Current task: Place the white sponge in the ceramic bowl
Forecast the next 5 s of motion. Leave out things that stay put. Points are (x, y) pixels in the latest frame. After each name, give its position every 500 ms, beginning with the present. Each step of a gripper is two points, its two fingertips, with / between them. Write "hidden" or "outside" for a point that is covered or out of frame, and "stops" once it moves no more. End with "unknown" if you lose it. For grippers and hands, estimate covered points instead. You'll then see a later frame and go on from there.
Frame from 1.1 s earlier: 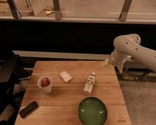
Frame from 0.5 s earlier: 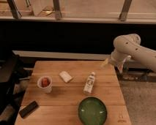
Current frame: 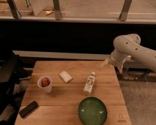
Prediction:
robot's right gripper: (102, 69)/(119, 72) (102, 69)/(119, 72) (102, 69)/(119, 72) (92, 71)/(108, 71) (78, 71)/(92, 70) (75, 72)/(89, 70) (72, 72)/(86, 69) (64, 72)/(77, 69) (63, 73)/(76, 69) (61, 75)/(74, 71) (59, 78)/(71, 75)

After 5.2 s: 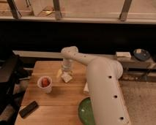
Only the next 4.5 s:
white sponge: (66, 77) (64, 76) (63, 74) (70, 74) (79, 81) (81, 84) (85, 91) (88, 99) (91, 106) (93, 109)
robot's right gripper: (59, 79)/(70, 76) (62, 76)/(66, 75) (65, 72)/(66, 72) (72, 72)/(73, 72) (82, 79)/(82, 79) (84, 83)/(85, 82) (86, 86)/(87, 86) (90, 97)/(93, 96) (89, 106)/(99, 103) (89, 106)/(99, 103)

